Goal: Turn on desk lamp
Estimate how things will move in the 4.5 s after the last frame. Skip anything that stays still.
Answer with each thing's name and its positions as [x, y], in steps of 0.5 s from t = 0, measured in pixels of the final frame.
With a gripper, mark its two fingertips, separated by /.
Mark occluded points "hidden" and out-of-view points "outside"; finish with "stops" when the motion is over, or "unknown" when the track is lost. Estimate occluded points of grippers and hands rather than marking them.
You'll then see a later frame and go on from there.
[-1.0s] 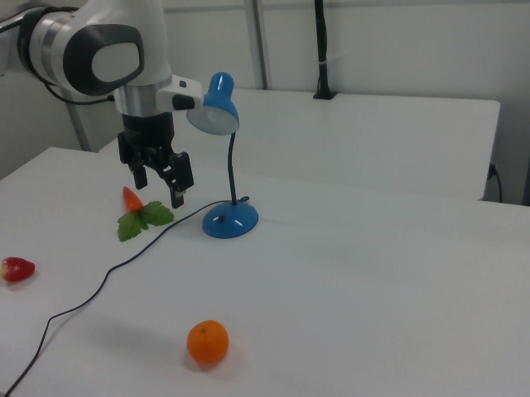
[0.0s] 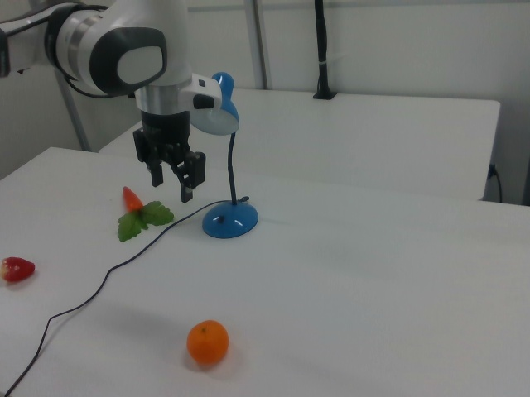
black robot gripper: [157, 184]/[186, 201] [183, 186]/[192, 190] [197, 195]/[201, 196] [208, 205]/[212, 206] [219, 215]/[222, 216] [219, 220]/[222, 220] [220, 219]/[223, 220] [215, 217]/[219, 217] [200, 211]/[204, 212] [185, 205]/[188, 206]

